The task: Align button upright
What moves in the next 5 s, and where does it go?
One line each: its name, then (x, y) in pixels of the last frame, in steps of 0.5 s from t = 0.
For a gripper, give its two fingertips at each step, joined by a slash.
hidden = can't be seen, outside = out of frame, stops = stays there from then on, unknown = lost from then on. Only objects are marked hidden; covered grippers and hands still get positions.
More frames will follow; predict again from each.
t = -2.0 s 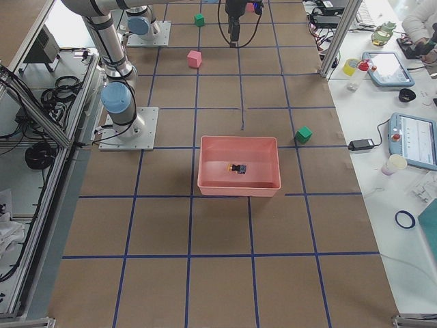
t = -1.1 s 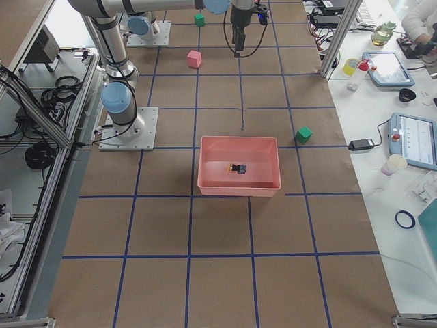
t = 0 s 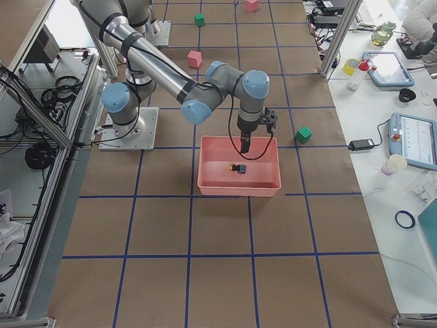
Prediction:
robot's right gripper: (244, 133)/(244, 151) (242, 146)/(241, 165) (240, 150)/(239, 168) (241, 155)/(240, 173) (243, 157)/(242, 175) (243, 158)/(241, 176) (247, 161)/(245, 179) (247, 161)/(247, 178) (245, 161)/(244, 178) (242, 161)/(241, 179) (240, 163)/(240, 177)

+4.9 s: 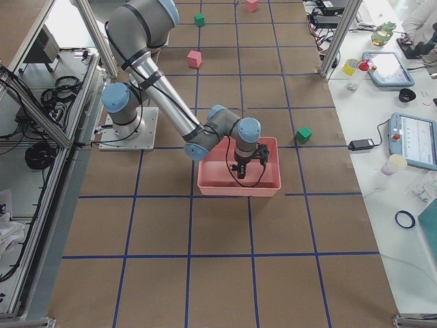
yellow-capped black push button: (238, 168) (238, 168) (242, 149) (247, 129) (252, 108) (253, 88) (253, 68) (249, 60) (245, 61) (242, 65) (239, 68)
robot's right gripper: (240, 162)/(240, 178) (240, 166)/(240, 174) (243, 164)/(243, 171) (251, 146)/(252, 155) (254, 108)/(257, 115) (257, 77)/(259, 84) (255, 64)/(256, 69) (250, 58)/(251, 64) (245, 60)/(246, 65) (242, 64)/(244, 69) (239, 68)/(241, 73)

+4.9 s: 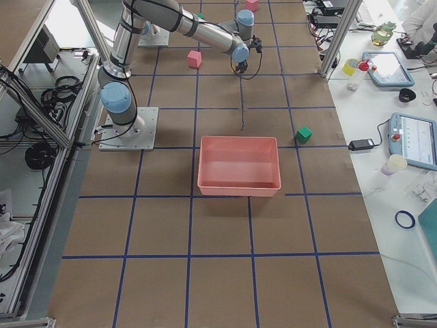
robot's left gripper: outside outside outside (226, 2)/(229, 10) (223, 24)/(225, 32) (228, 40)/(229, 49) (235, 48)/(237, 58) (234, 57)/(235, 67) (234, 62)/(235, 72) (234, 65)/(235, 74) (235, 68)/(235, 72)
robot's right gripper: (240, 67)/(241, 72) (238, 67)/(240, 73) (240, 57)/(243, 69) (245, 58)/(248, 70) (237, 45)/(239, 58) (234, 36)/(237, 49) (235, 36)/(238, 49) (236, 38)/(238, 51) stops

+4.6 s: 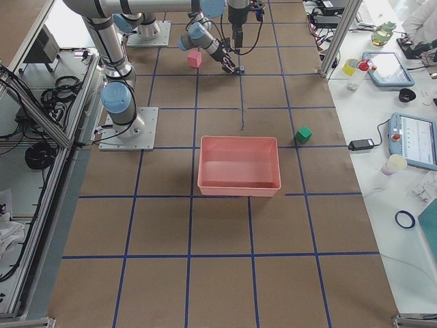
yellow-capped black push button: (237, 70) (242, 65) (248, 60) (251, 57) (252, 54) (250, 58) (247, 65) (245, 67) stops
robot's left gripper: (234, 66)/(235, 73) (235, 68)/(236, 72) (242, 63)/(244, 67) (247, 56)/(250, 59) (248, 53)/(252, 55) (246, 62)/(251, 64) (242, 66)/(248, 67) (241, 67)/(246, 69) (239, 66)/(248, 69) (241, 57)/(255, 61) (246, 40)/(259, 43)

